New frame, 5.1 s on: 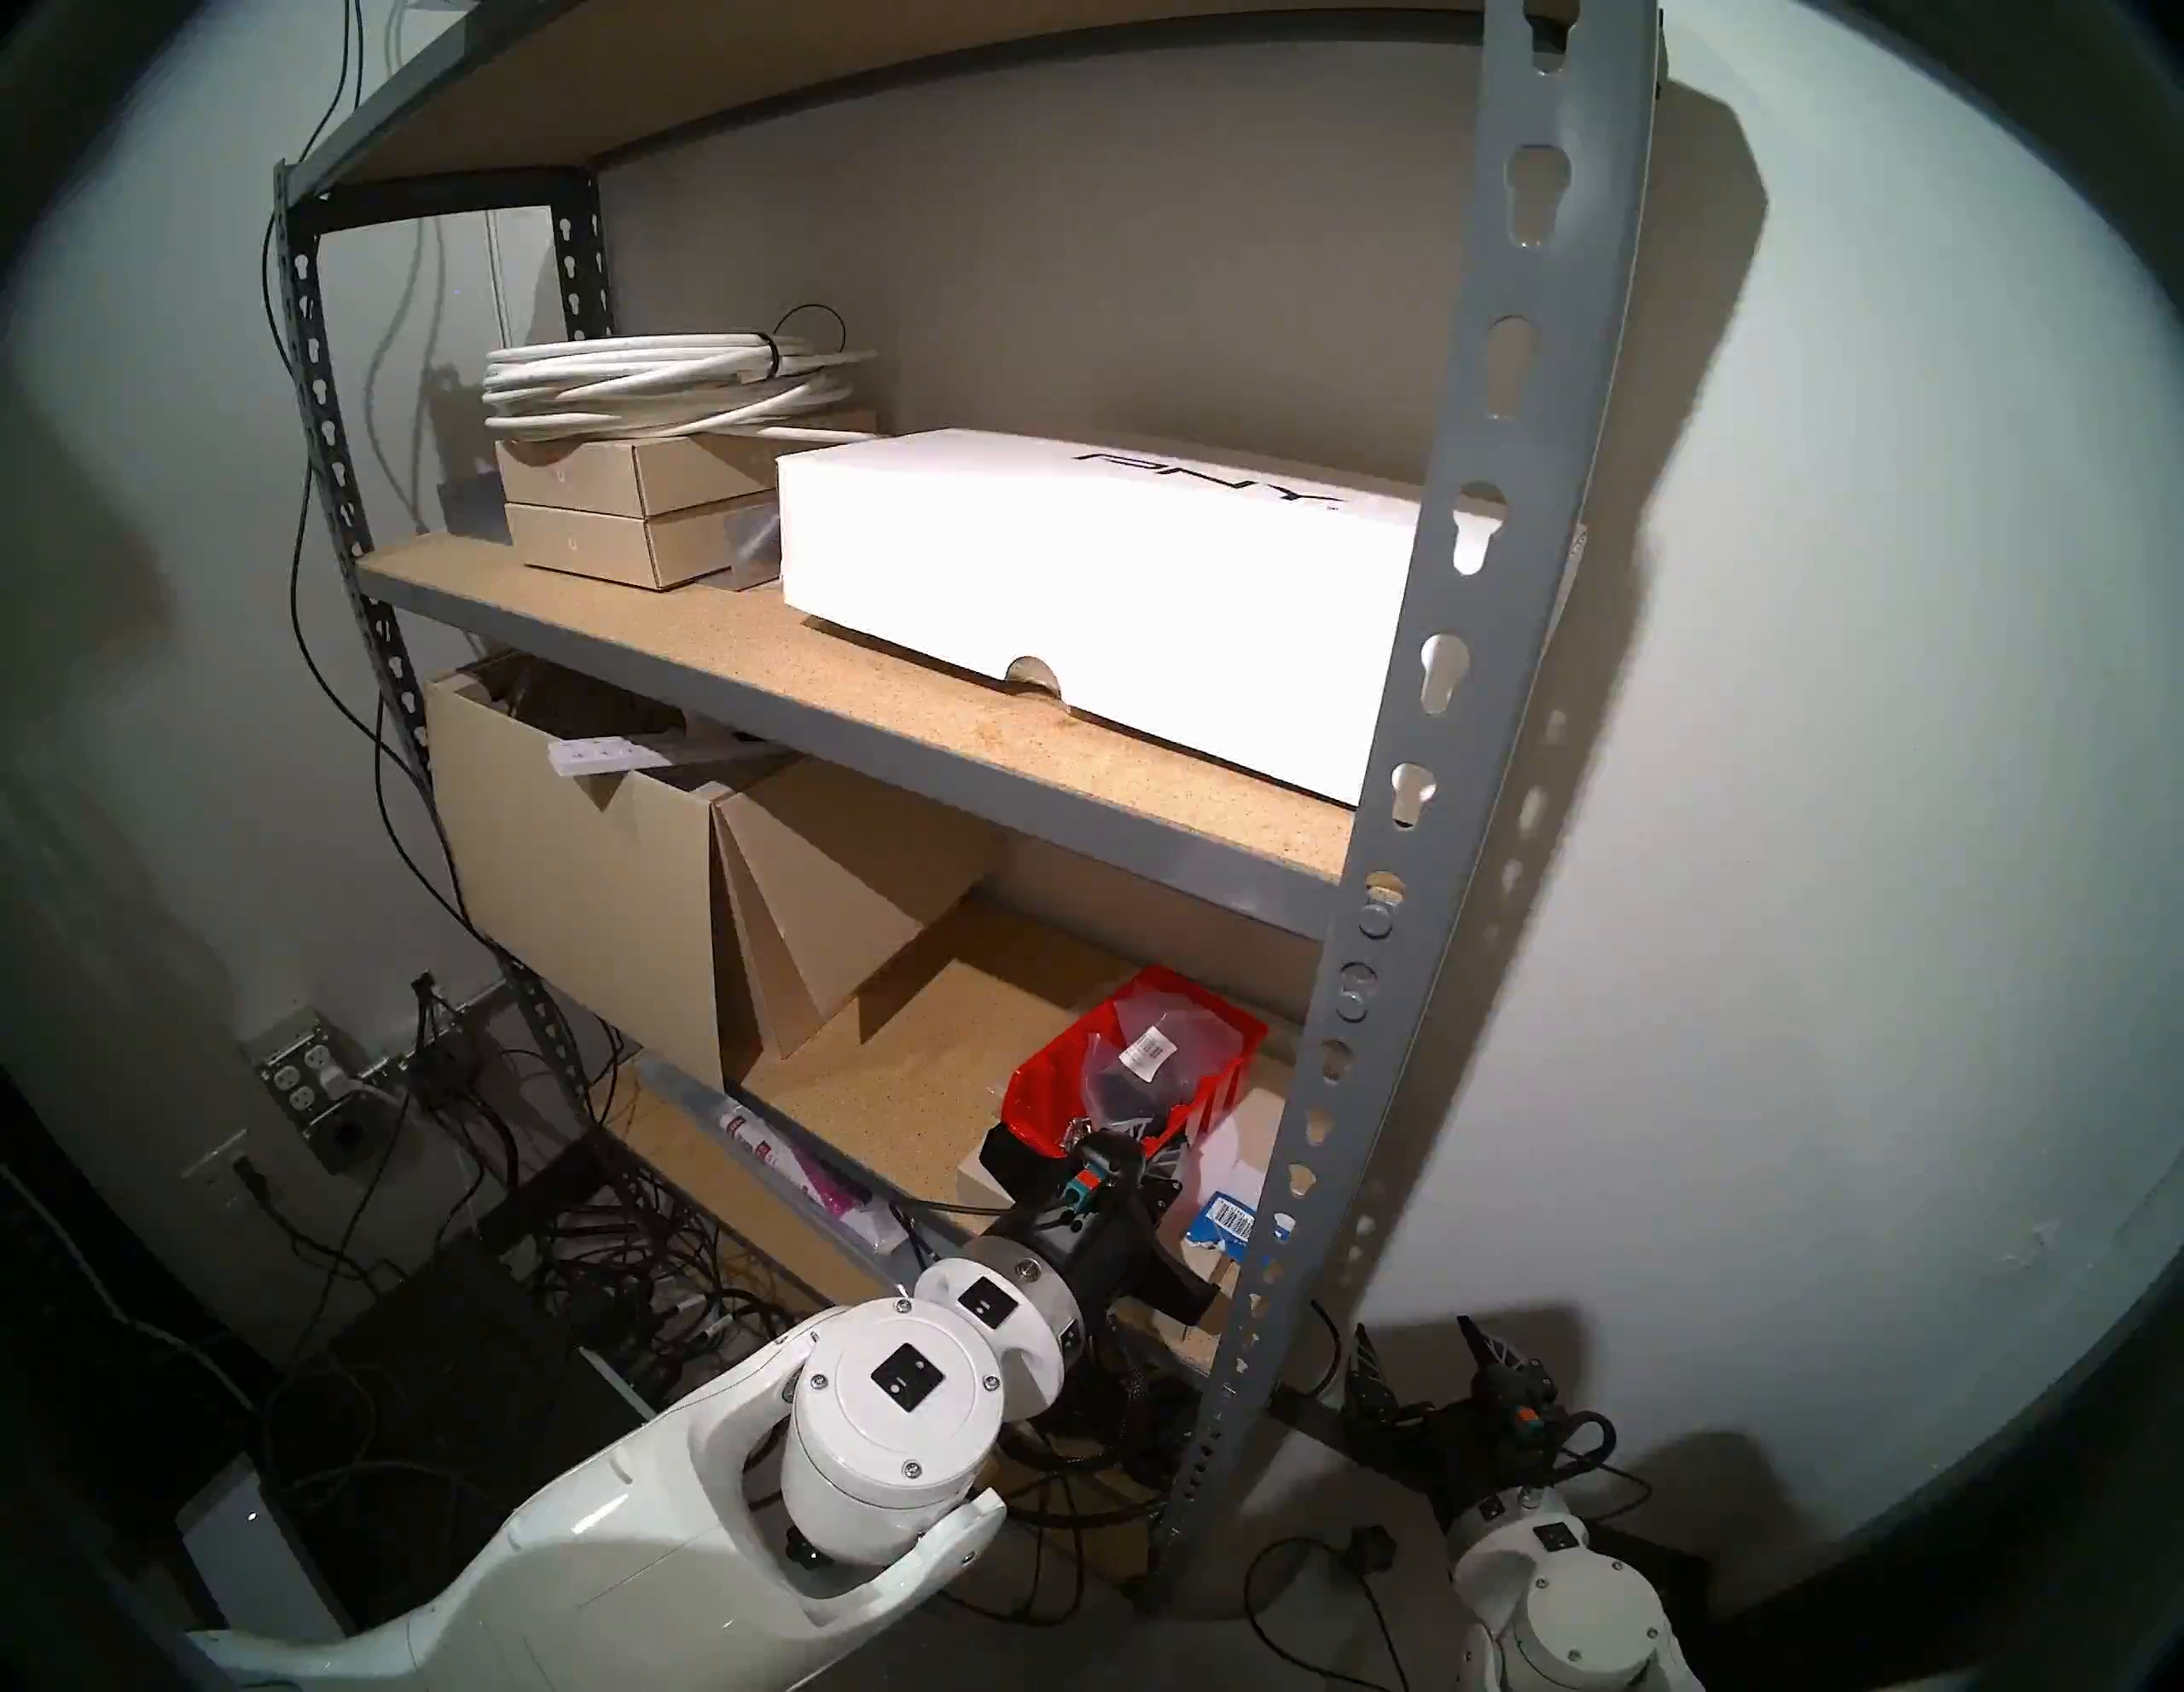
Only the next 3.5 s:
robot's left gripper: (1167, 1120)/(1182, 1131) (1166, 1112)/(1192, 1131) (1150, 1084)/(1230, 1142) (1097, 1036)/(1206, 1109) (1007, 971)/(1122, 1035) (891, 948)/(1006, 1000) (872, 992)/(982, 1044) (861, 990)/(972, 1041)

